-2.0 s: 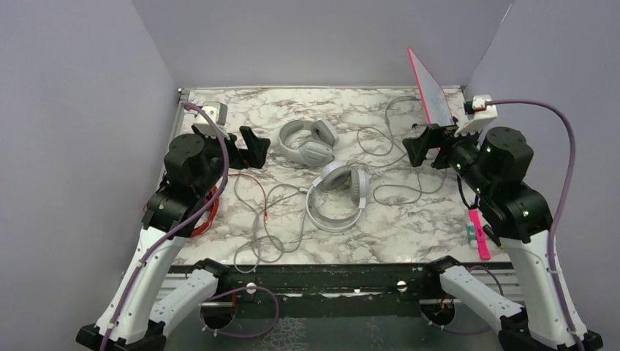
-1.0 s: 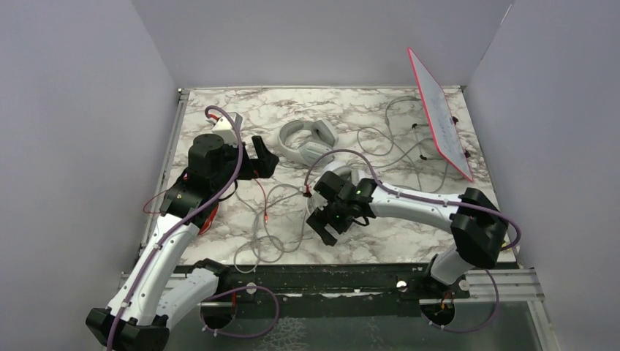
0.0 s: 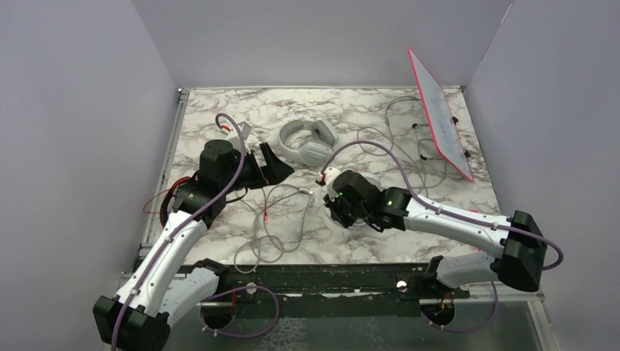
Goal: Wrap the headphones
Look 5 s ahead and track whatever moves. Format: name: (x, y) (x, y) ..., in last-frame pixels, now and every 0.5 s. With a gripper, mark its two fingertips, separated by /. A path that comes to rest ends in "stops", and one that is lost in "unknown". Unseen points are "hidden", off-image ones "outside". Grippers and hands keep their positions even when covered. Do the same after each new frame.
white wired headset with microphone: (351, 197) (332, 192) (329, 192) (331, 192) (333, 193) (331, 195) (329, 195) (329, 192) (328, 188) (323, 157) (308, 157)
robot's left gripper: (272, 173)/(293, 169) (284, 198)/(301, 189) (288, 200)/(306, 195) (284, 205)/(304, 202) (285, 204)/(306, 201) (287, 207)/(307, 204) (295, 208)/(309, 206) (295, 209)/(311, 206) (299, 201)/(299, 201) (296, 175)/(296, 175) (262, 160)/(262, 160)
robot's right gripper: (333, 215)/(334, 214) (298, 221)/(311, 209) (324, 199)/(351, 188) (340, 188)/(368, 187) (341, 201)/(363, 209) (343, 205)/(359, 214) (349, 206)/(359, 214) (347, 200)/(356, 208) (347, 198)/(357, 207) (330, 185)/(358, 178) (339, 119)/(371, 101)

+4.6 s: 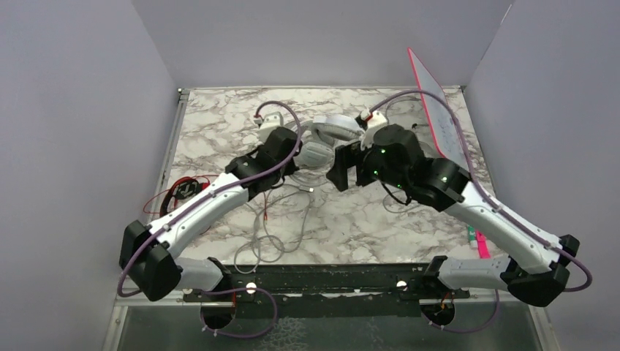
white wired headset with microphone: (323, 150) (302, 155) (270, 108) (273, 87) (270, 63) (271, 61) (271, 62) (276, 80) (299, 144) (325, 198) (349, 219)
robot's left gripper: (291, 163)/(291, 163) (256, 158)/(256, 158) (228, 121)/(228, 121) (241, 98)/(241, 98) (243, 70)/(243, 70) (244, 69)/(244, 69) (246, 65)/(246, 65) (254, 71)/(254, 71) (302, 132)/(302, 132) (315, 161)/(315, 161) (337, 188)/(337, 188)
robot's right gripper: (328, 173)/(356, 161) (347, 115)/(378, 100) (350, 133)/(375, 117) (340, 151)/(355, 129) (332, 167)/(339, 144) (314, 182)/(317, 158) (313, 184)/(315, 166) (317, 167)/(318, 167) (346, 111)/(346, 111) (355, 104)/(356, 104) (351, 102)/(352, 102)

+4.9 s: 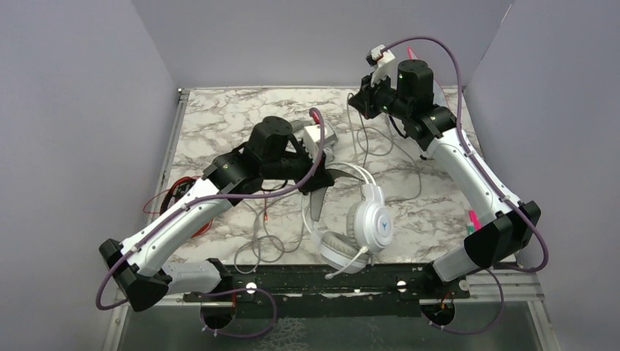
white wired headset with microphone: (351, 218) (346, 222) (332, 200) (325, 166) (329, 109) (339, 85) (338, 74) (333, 67) (330, 61) (328, 54) (323, 49)
robot's left gripper: (335, 182)/(335, 182) (316, 192)/(316, 192) (296, 181)/(296, 181) (270, 159)/(270, 159) (275, 115)/(275, 115) (295, 90)/(295, 90) (293, 87)/(293, 87) (288, 81)/(288, 81) (286, 79)/(286, 79) (285, 68)/(285, 68) (277, 59)/(277, 59)
robot's right gripper: (351, 100)/(351, 100) (358, 102)/(359, 102) (363, 97)/(364, 97) (358, 116)/(359, 115) (328, 158)/(328, 158) (326, 157)/(326, 157) (324, 161)/(325, 159) (317, 177)/(327, 165) (324, 177)/(338, 162) (319, 183)/(330, 168) (340, 160)/(341, 160)

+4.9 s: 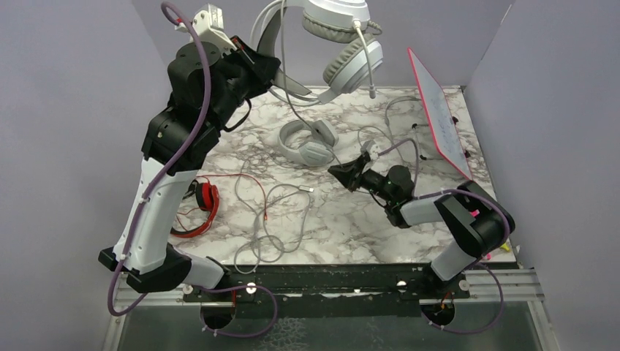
white wired headset with microphone: (324, 47) (318, 59) (318, 140) (323, 167) (331, 173) (333, 176) (333, 173) (326, 152) (334, 107) (348, 69) (345, 62)
robot's left gripper: (278, 60)/(278, 60) (264, 59)/(264, 59) (281, 108)/(281, 108) (274, 157)/(274, 157) (290, 161)/(290, 161) (296, 161)/(296, 161) (295, 157)/(295, 157) (280, 142)/(280, 142) (291, 106)/(291, 106) (296, 76)/(296, 76) (293, 73)/(293, 73)
robot's right gripper: (329, 167)/(330, 166) (362, 172)/(362, 172) (366, 139)/(366, 139) (373, 105)/(373, 105) (375, 96)/(376, 96) (368, 98)/(369, 97) (355, 95)/(355, 95) (338, 122)/(338, 122) (323, 132)/(324, 132) (312, 152)/(314, 151) (317, 165)/(318, 164)

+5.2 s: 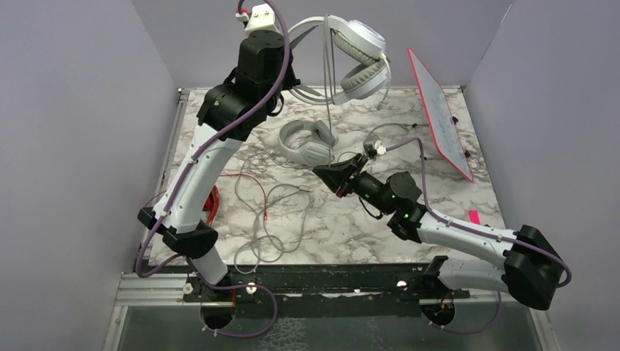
white wired headset with microphone: (343, 60) (338, 55) (329, 63) (345, 109) (344, 163) (336, 175) (327, 167) (330, 166) (332, 165) (339, 150) (339, 99)
robot's left gripper: (288, 65)/(288, 65) (283, 60)/(283, 60) (272, 65)/(272, 65) (304, 102)/(304, 102) (304, 154)/(304, 154) (293, 154)/(293, 154) (287, 142)/(287, 142) (289, 142)/(289, 142) (290, 144)/(290, 144) (290, 125)/(290, 125) (283, 94)/(283, 94)
robot's right gripper: (314, 167)/(315, 166) (310, 170)/(312, 168) (329, 168)/(330, 168) (349, 163)/(349, 163) (359, 129)/(359, 129) (364, 141)/(364, 141) (353, 137)/(353, 137) (352, 140)/(352, 140) (339, 157)/(340, 157) (339, 148)/(339, 148) (331, 163)/(331, 163)

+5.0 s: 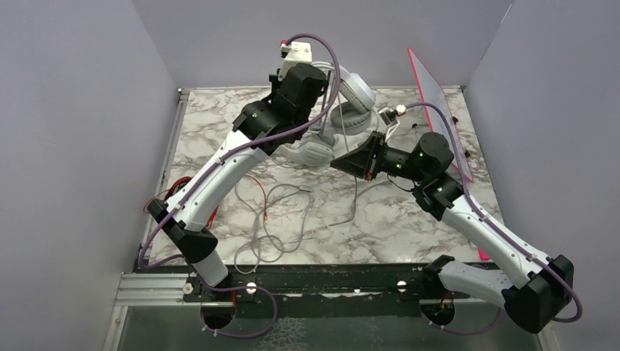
white wired headset with microphone: (339, 99) (346, 68) (346, 54) (344, 52) (343, 52) (341, 47) (339, 46) (343, 53) (338, 110) (342, 156) (346, 202)
robot's left gripper: (283, 94)/(283, 94) (286, 72)/(286, 72) (289, 60)/(289, 60) (287, 59)/(287, 59) (286, 58)/(286, 58) (284, 53)/(284, 53) (281, 52)/(281, 52) (287, 55)/(287, 55) (287, 102)/(287, 102) (311, 166)/(311, 166) (308, 182)/(308, 182)
robot's right gripper: (331, 163)/(331, 162) (319, 187)/(319, 185) (304, 186)/(304, 183) (307, 184)/(315, 168) (292, 178)/(304, 156) (279, 169)/(286, 154) (308, 184)/(308, 183) (341, 179)/(342, 178) (361, 168)/(361, 168) (360, 141)/(360, 140) (368, 131)/(368, 131)

